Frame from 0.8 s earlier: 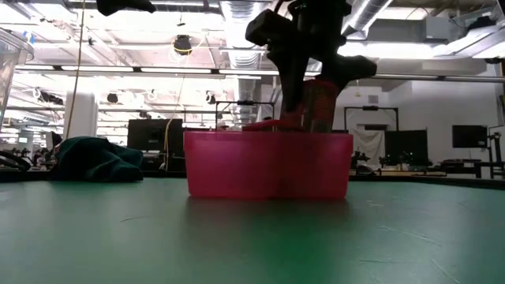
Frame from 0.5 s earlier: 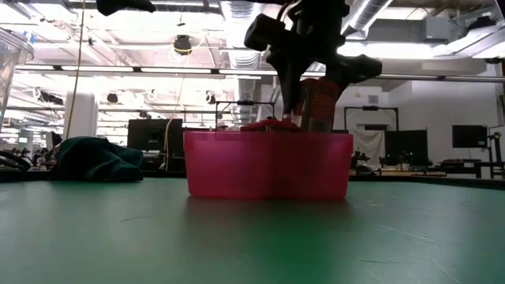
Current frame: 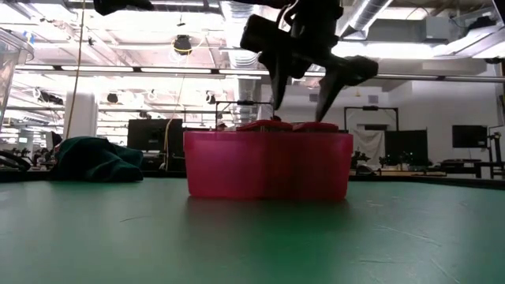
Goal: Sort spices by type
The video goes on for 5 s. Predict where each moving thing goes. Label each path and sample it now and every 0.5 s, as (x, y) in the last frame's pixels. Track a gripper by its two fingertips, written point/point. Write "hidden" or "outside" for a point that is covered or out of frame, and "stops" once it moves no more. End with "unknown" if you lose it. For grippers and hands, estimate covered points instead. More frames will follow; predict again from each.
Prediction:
robot's left gripper: (151, 6)/outside outside (153, 25)/outside (144, 65)/(147, 34) (138, 90)/(142, 61) (122, 124)/(130, 104) (122, 125)/(124, 118) stops
robot's right gripper: (274, 110)/(316, 123) (285, 51)/(312, 71) (311, 64)/(327, 92) (337, 70)/(347, 99) (368, 74)/(372, 105) (389, 76)/(389, 101) (401, 116)/(398, 130) stops

